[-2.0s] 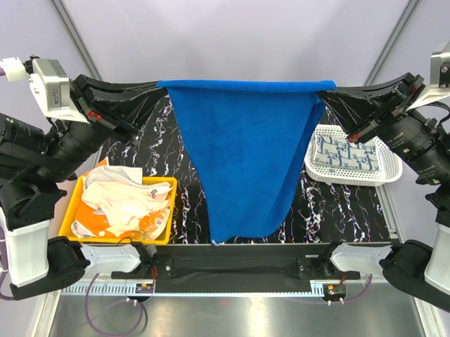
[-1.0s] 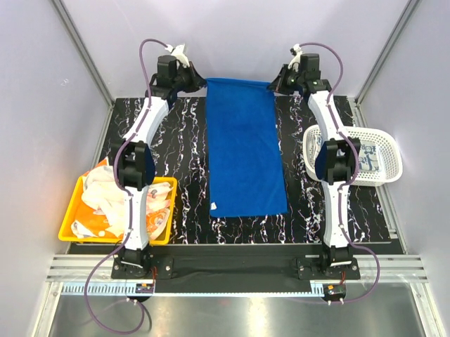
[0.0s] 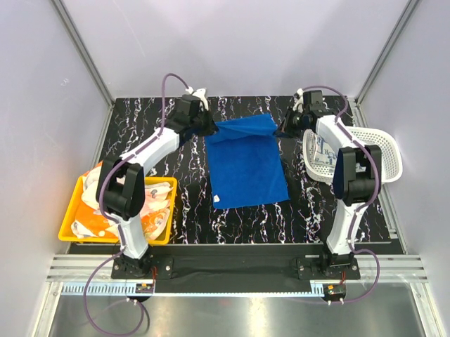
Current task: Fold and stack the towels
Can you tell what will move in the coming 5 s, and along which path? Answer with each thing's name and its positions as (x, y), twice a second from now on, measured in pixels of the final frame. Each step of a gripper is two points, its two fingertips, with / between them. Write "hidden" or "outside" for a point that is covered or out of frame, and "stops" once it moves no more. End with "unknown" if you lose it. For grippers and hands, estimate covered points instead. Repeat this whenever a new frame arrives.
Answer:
robot's left gripper: (216, 129)/(216, 129) (211, 143)/(211, 143) (210, 155)/(212, 155) (210, 174)/(219, 174) (217, 182)/(225, 175) (221, 179)/(227, 170) (221, 182)/(225, 174) (219, 185)/(223, 178) (218, 183)/(219, 181) (219, 182)/(219, 182) (221, 177)/(221, 177)
robot's right gripper: (274, 135)/(274, 135) (277, 151)/(277, 151) (277, 161)/(277, 161) (278, 165)/(278, 165) (279, 165)/(279, 165) (279, 164)/(279, 164) (279, 165)/(279, 165) (279, 165)/(279, 165) (279, 166)/(279, 166) (279, 168)/(279, 168) (279, 170)/(280, 170)

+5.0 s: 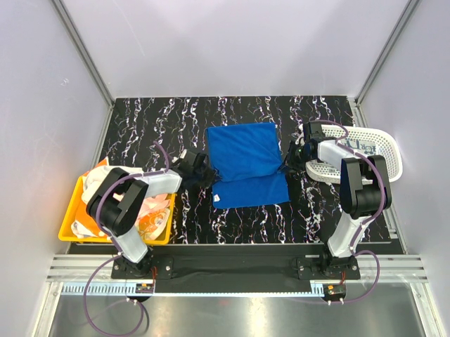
robot's left gripper: (221, 177)/(221, 177) (220, 178)/(220, 178) (219, 177)/(219, 177) (217, 171)/(217, 171) (215, 164)/(215, 164) (213, 159)/(213, 159) stops
robot's right gripper: (279, 170)/(280, 170) (278, 172)/(281, 173) (278, 174)/(283, 176) (277, 173)/(285, 176) (272, 162)/(281, 167) (277, 163)/(282, 165) (276, 169)/(280, 170) (277, 171)/(283, 173) (275, 173)/(281, 175) (277, 173)/(279, 173) (279, 171)/(279, 171)

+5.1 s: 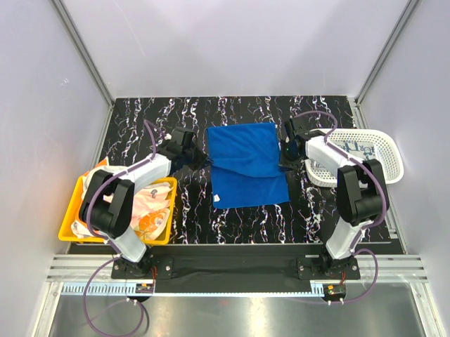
blue towel: (247, 165) (247, 167) (248, 168) (250, 158) (249, 154) (249, 157) (249, 160) (249, 165) (249, 168) stops
robot's left gripper: (212, 162)/(212, 162) (210, 166)/(210, 166) (212, 159)/(212, 159) (216, 105)/(216, 105) (211, 93)/(211, 93) (210, 106)/(210, 106) (209, 105)/(209, 105) (210, 124)/(210, 124) (211, 127)/(211, 127) (214, 155)/(214, 155) (215, 179)/(215, 179)
robot's right gripper: (280, 170)/(280, 170) (285, 170)/(285, 170) (286, 161)/(286, 161) (291, 111)/(291, 111) (293, 98)/(293, 98) (290, 122)/(290, 122) (293, 120)/(293, 120) (292, 137)/(292, 137) (292, 143)/(292, 143) (291, 161)/(291, 161) (289, 181)/(289, 181)

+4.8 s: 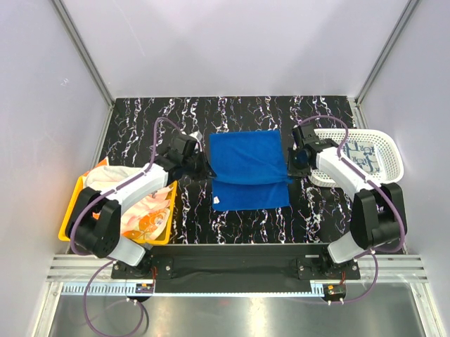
blue towel: (249, 171) (249, 171) (249, 171) (249, 173) (248, 177) (244, 178) (243, 179) (244, 173) (245, 159) stops
robot's left gripper: (215, 175)/(215, 175) (216, 181)/(216, 181) (214, 183)/(214, 183) (215, 188)/(215, 188) (212, 204)/(212, 204) (203, 203)/(203, 203) (202, 194)/(202, 194) (209, 122)/(209, 122) (206, 88)/(206, 88) (207, 97)/(207, 97) (205, 97)/(205, 97)
robot's right gripper: (290, 177)/(290, 177) (287, 186)/(287, 186) (287, 184)/(287, 184) (287, 191)/(287, 191) (285, 199)/(285, 199) (273, 206)/(273, 206) (276, 201)/(276, 201) (283, 130)/(283, 130) (288, 97)/(288, 97) (290, 107)/(290, 107) (292, 105)/(292, 105)

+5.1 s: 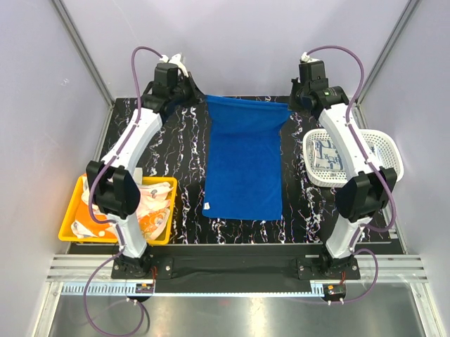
blue towel: (245, 159) (245, 161) (245, 165) (244, 170) (244, 178) (244, 178) (244, 178) (244, 179) (243, 179) stops
robot's left gripper: (204, 97)/(204, 97) (202, 103)/(202, 103) (201, 109)/(201, 109) (201, 119)/(201, 119) (203, 140)/(203, 140) (201, 138)/(201, 138) (200, 145)/(200, 145) (198, 170)/(198, 170) (197, 175)/(197, 175) (200, 193)/(200, 193) (201, 203)/(201, 203)
robot's right gripper: (292, 107)/(292, 107) (292, 113)/(292, 113) (292, 122)/(292, 122) (291, 133)/(291, 133) (291, 149)/(291, 149) (291, 147)/(291, 147) (291, 152)/(291, 152) (285, 180)/(285, 180) (286, 177)/(286, 177) (282, 195)/(282, 195) (279, 206)/(279, 206)

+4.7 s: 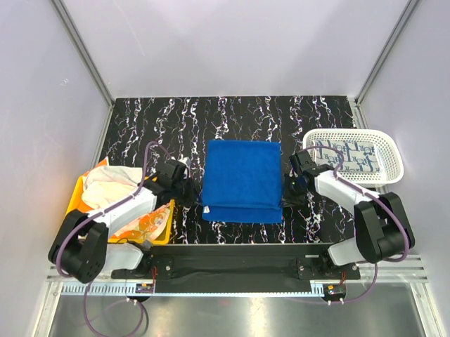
robot's left gripper: (201, 201)/(201, 201) (199, 198)/(199, 198) (198, 186)/(198, 186) (197, 201)/(197, 201) (200, 215)/(201, 215) (196, 204)/(205, 203) (206, 189)/(211, 188) (208, 200)/(211, 199) (207, 200)/(211, 199) (201, 197)/(207, 195) (199, 147)/(207, 146)
robot's right gripper: (280, 205)/(280, 205) (280, 198)/(280, 198) (285, 187)/(285, 187) (285, 201)/(285, 201) (283, 212)/(283, 212) (282, 203)/(289, 205) (278, 204)/(285, 206) (277, 216)/(281, 217) (279, 224)/(283, 226) (277, 198)/(285, 202) (271, 156)/(279, 158)

